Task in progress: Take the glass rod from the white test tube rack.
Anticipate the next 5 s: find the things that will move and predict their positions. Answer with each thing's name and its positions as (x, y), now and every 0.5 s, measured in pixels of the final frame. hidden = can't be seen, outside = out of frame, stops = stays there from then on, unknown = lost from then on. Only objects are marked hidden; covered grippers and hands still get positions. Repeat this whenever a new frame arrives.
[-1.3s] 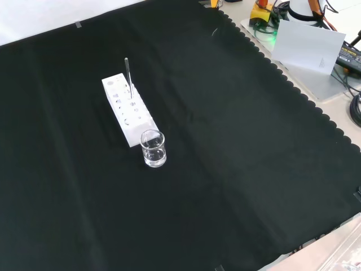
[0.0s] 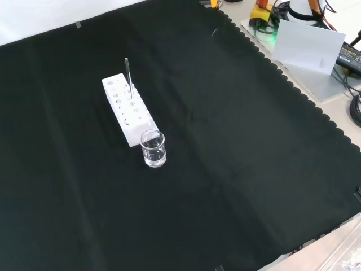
robot's hand: outside outside outside outside (139, 4) (129, 35) (126, 59) (121, 70) (119, 68) (130, 66) (134, 68)

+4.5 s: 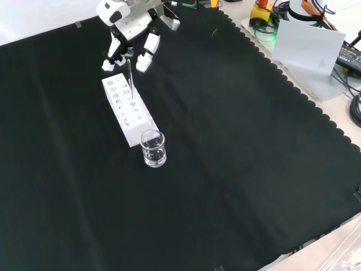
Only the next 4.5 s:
glass rod: (132, 91) (132, 91) (133, 91) (133, 91) (132, 89) (132, 75) (138, 63) (145, 50) (151, 49) (156, 49)
robot's hand: (130, 66) (134, 68) (135, 69) (130, 67) (132, 64) (133, 46) (142, 40) (148, 16) (156, 13) (160, 16)

